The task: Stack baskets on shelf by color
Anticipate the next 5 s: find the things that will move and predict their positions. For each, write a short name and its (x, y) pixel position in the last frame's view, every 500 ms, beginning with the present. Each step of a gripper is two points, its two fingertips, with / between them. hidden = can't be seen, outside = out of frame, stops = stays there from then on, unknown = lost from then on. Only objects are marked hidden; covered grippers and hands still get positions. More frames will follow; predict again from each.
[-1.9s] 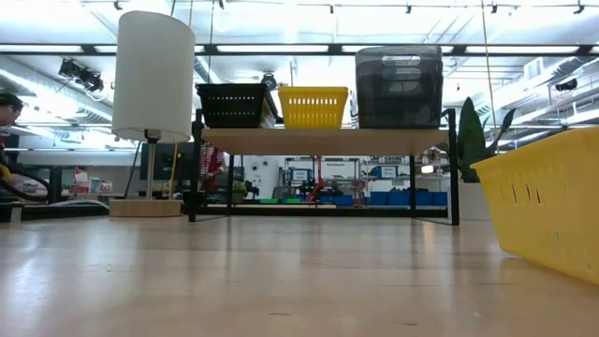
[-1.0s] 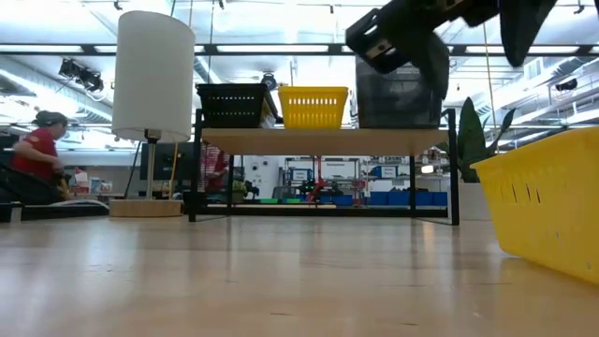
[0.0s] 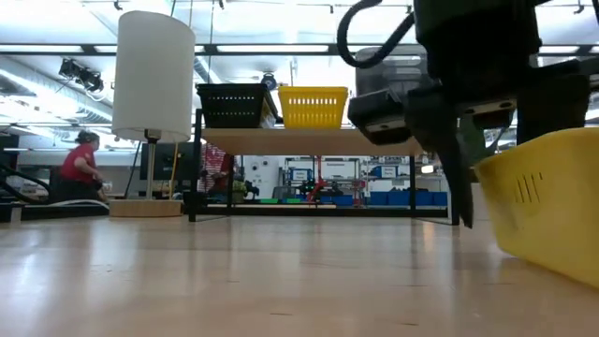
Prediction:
yellow plastic basket: (575, 207) (422, 92) (301, 6) (307, 35) (313, 65) (317, 90) (316, 99) stops
robot's left gripper: outside outside outside outside outside outside outside outside outside (165, 11)/(165, 10) (170, 23)/(170, 23)
robot's right gripper: (513, 220)/(462, 220) (383, 96)/(382, 96) (298, 3)/(298, 3) (319, 35)/(319, 35) (324, 69)/(324, 69) (329, 78)/(329, 78) (328, 76)/(329, 79) (323, 95)/(324, 98) (315, 60)/(318, 65) (293, 8)/(294, 14) outside

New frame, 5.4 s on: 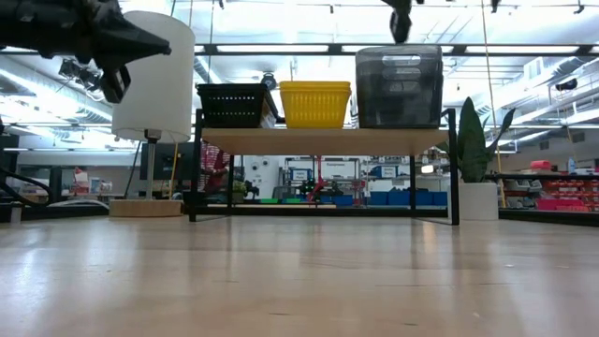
robot's left gripper: (171, 39)/(171, 39) (168, 60)/(168, 60) (171, 64)/(171, 64) (169, 50)/(169, 49) (168, 43)/(168, 43) (170, 57)/(170, 57) (170, 60)/(170, 59) (169, 73)/(169, 71) (162, 113)/(161, 112) stops
robot's right gripper: outside outside outside outside outside outside (461, 36)/(461, 36) (462, 57)/(462, 58) (466, 95)/(465, 97) stops

